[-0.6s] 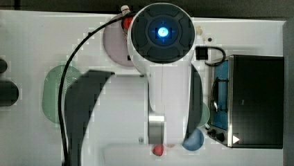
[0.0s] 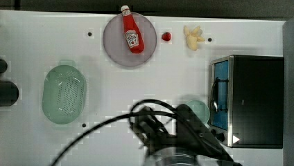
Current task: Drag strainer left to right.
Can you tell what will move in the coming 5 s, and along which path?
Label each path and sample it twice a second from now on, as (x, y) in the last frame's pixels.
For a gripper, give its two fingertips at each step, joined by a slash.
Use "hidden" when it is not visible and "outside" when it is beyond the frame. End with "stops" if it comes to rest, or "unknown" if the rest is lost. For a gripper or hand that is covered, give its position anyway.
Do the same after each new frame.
green oval strainer: (64, 94) (64, 94) (64, 94) (64, 94) (70, 97) (75, 97) (92, 97) (118, 98) (142, 96) (154, 95) (162, 97)
gripper: (177, 148)/(151, 117) (108, 112)/(89, 87) (69, 124)/(62, 103) (58, 115)/(54, 94) (80, 113)/(80, 95) (88, 110)/(89, 93) (105, 107)/(107, 89) (129, 109)/(130, 91) (153, 107)/(155, 89) (167, 107)/(169, 89) (171, 111)/(170, 93)

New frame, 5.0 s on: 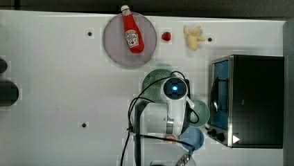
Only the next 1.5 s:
gripper: (170, 111)/(169, 92) (171, 107)/(161, 86) (191, 110)/(169, 83) (198, 122)/(171, 93)

